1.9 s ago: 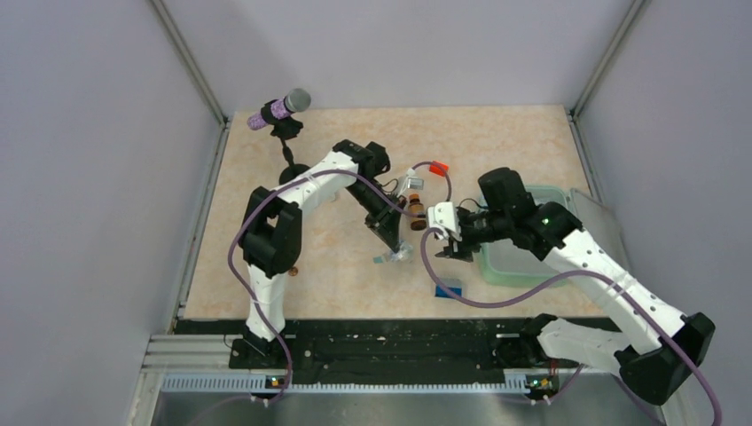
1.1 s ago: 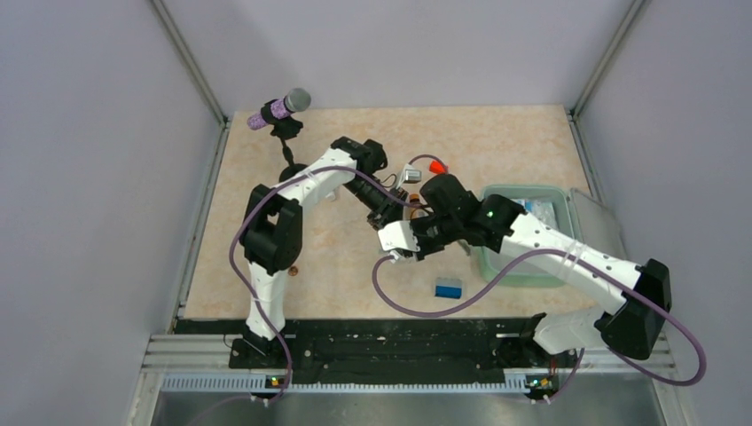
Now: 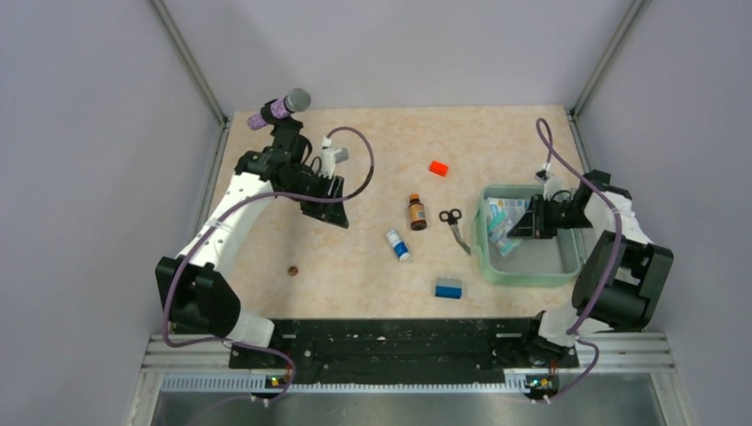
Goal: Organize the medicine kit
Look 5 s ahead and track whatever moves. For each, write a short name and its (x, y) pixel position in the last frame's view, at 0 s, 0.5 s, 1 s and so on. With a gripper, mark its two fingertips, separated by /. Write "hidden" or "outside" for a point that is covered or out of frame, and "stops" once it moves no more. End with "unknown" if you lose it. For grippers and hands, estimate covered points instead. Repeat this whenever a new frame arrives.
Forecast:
clear packet with teal strip: (504, 233) (503, 240) (504, 252) stops
small white and blue bottle: (397, 244) (397, 244) (397, 244) (397, 244) (397, 244) (397, 244) (403, 243) (481, 228) (531, 222) (530, 235) (529, 244)
robot's left gripper: (339, 222)/(348, 225) (338, 221)/(347, 224) (335, 223)/(346, 227) (328, 228)/(339, 232) (293, 228)/(311, 232) (280, 231)/(300, 234) (279, 232)/(299, 234) (284, 230)/(303, 232) (292, 227)/(309, 228) stops
robot's right gripper: (509, 235)/(511, 236) (502, 241)/(505, 243) (503, 238)/(513, 241) (492, 216)/(508, 207) (421, 243)/(434, 227) (396, 244)/(408, 230) (397, 249)/(401, 244) (446, 198)/(452, 193) (529, 222)/(536, 220) (526, 237)/(534, 235) (520, 245)/(537, 240)

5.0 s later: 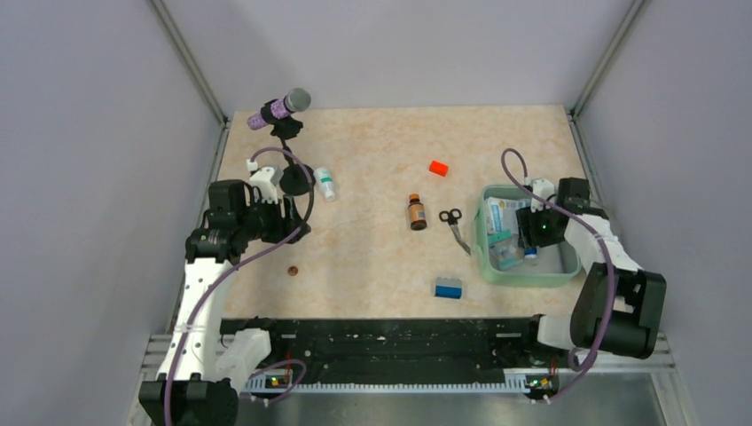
brown medicine bottle: (416, 212) (416, 212) (416, 212) (416, 212) (419, 214) (423, 217) hidden hidden hidden hidden (513, 271)
robot's right gripper: (520, 244)/(538, 240) (494, 219)/(515, 207) (429, 220)/(452, 208) (413, 209)/(434, 203) (405, 218)/(420, 211) (419, 212)/(429, 204) (482, 222)/(487, 205) (515, 243)/(514, 226) (510, 269)/(506, 253) (514, 275)/(508, 255) (517, 255)/(513, 234)

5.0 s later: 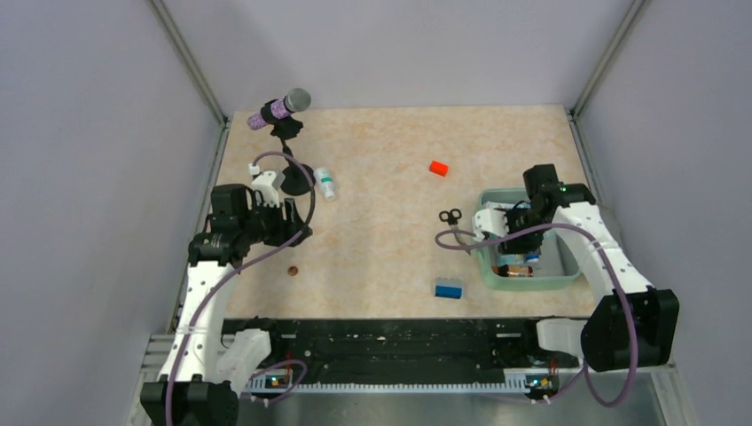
white bottle with green label: (325, 182) (325, 182) (325, 182) hidden (325, 182) (334, 196) (375, 220) (399, 258) stops
robot's left gripper: (294, 228)/(311, 230) (306, 223)/(322, 224) (304, 205)/(329, 204) (316, 199)/(334, 197) (324, 198)/(338, 196) (325, 212)/(333, 211) (364, 241)/(371, 244) (380, 274)/(384, 280) (381, 268)/(390, 281) (365, 235)/(378, 250) (319, 216)/(334, 234)
robot's right gripper: (517, 253)/(513, 231) (493, 224)/(509, 200) (488, 239)/(508, 214) (487, 246)/(506, 220) (484, 250)/(503, 225) (482, 251)/(500, 227) (478, 265)/(490, 237) (479, 272)/(489, 243) (482, 283)/(491, 251) (466, 275)/(468, 244) (427, 258)/(423, 232)

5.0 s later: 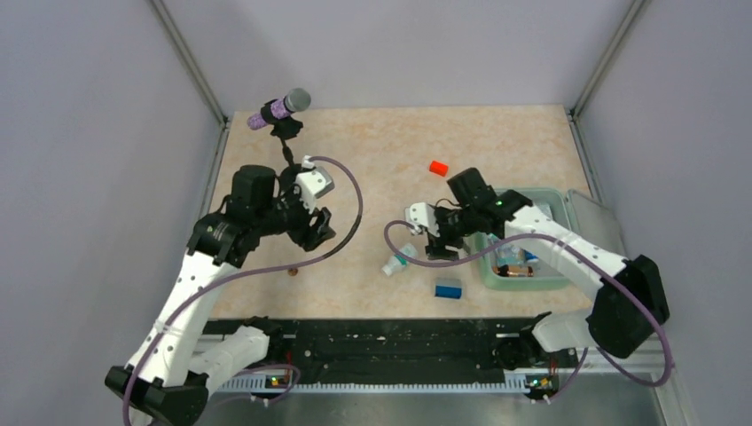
white bottle with green label: (398, 260) hidden hidden hidden hidden hidden hidden (549, 266) stops
robot's left gripper: (321, 214)/(335, 233) (306, 228)/(321, 244) (308, 230)/(323, 244) (311, 233)/(326, 248) (311, 236)/(326, 251) (312, 236)/(326, 251) (314, 235)/(328, 250) (318, 234)/(332, 246) (321, 239)/(333, 250) stops
robot's right gripper: (429, 258)/(425, 232) (408, 270)/(398, 249) (407, 263)/(401, 252) (462, 227)/(462, 212) (549, 254)/(549, 241) (556, 265)/(553, 252) (559, 269)/(552, 246) (505, 237)/(513, 209) (441, 219)/(452, 207) (445, 228)/(456, 222) (445, 232)/(450, 228)

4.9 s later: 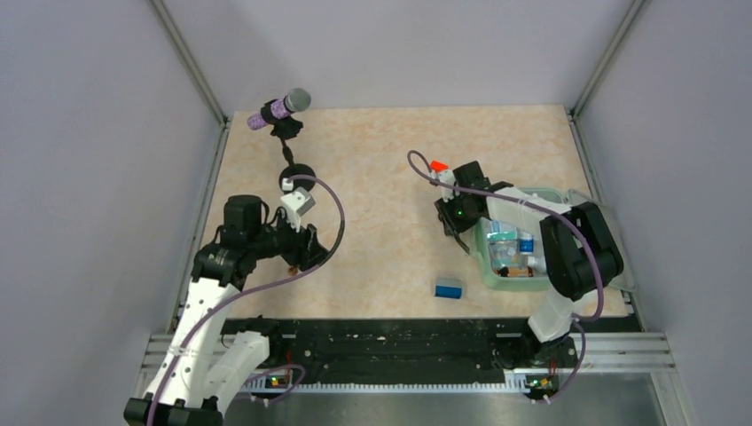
black-handled scissors: (455, 229) (423, 245) (409, 256) (407, 259) (407, 259) (405, 258) (404, 258) (401, 256) (394, 252) (388, 248) (375, 234)
robot's left gripper: (317, 241)/(330, 253) (308, 243)/(323, 255) (309, 243)/(324, 254) (324, 239)/(338, 247) (324, 237)/(340, 241) (318, 243)/(334, 242) (326, 249)/(341, 246) (345, 258)/(356, 251) (369, 258)/(378, 251) (373, 250)/(373, 250) (362, 235)/(362, 235)
robot's right gripper: (446, 233)/(453, 229) (407, 256)/(410, 252) (409, 260)/(412, 250) (435, 273)/(437, 261) (430, 271)/(431, 259) (427, 271)/(427, 261) (426, 270)/(426, 260) (426, 271)/(426, 261) (413, 264)/(413, 255) (411, 262)/(411, 252) (440, 216)/(452, 195)

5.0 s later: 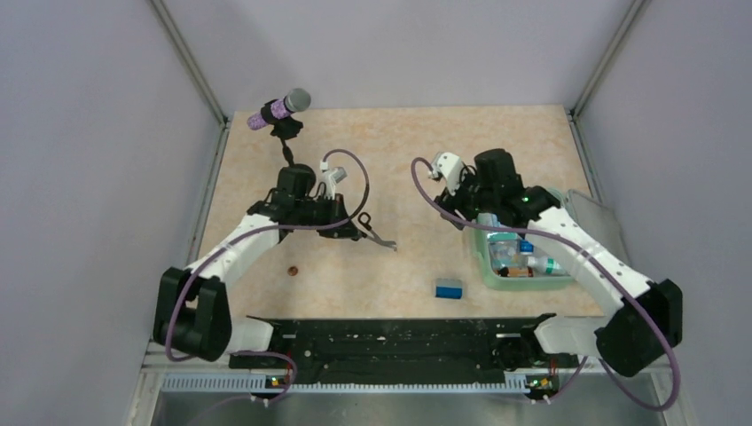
clear packet with teal strip: (504, 252) (504, 252) (498, 249) (477, 241) (459, 239) (457, 241) (458, 241) hidden hidden hidden (407, 241)
small white and blue bottle: (526, 242) (526, 242) (519, 238) (495, 227) (475, 223) (471, 225) (469, 223) hidden hidden hidden (429, 231)
brown medicine bottle: (513, 271) (513, 271) (513, 267) (495, 254) (480, 251) hidden hidden hidden (411, 259) stops
white bottle with green label: (549, 266) (549, 266) (541, 257) (516, 235) (498, 226) (496, 229) (496, 229) hidden (448, 258) stops
black-handled scissors: (374, 233) (362, 234) (354, 236) (349, 236) stops
green kit box with hinged lid: (552, 239) (552, 239) (546, 231) (519, 215) (496, 207) (492, 209) (493, 209) (484, 216) (471, 224) (465, 228) (465, 228)
flat white and blue printed pouch: (518, 219) hidden (505, 214) (478, 207) (454, 205) (450, 207) (450, 207) (442, 208) (430, 210) stops
robot's left gripper: (361, 235)/(361, 235) (346, 237)/(346, 237) (334, 239)/(334, 239) (333, 242)/(333, 242) stops
robot's right gripper: (441, 215)/(454, 194) (479, 232)/(497, 221) (479, 241)/(485, 237) (452, 230)/(453, 229) (429, 238)/(438, 235) (474, 251)/(477, 235) (483, 266)/(483, 257) (449, 277)/(449, 275) (411, 271)/(411, 268) (456, 201)/(469, 187) (554, 224)/(563, 246)

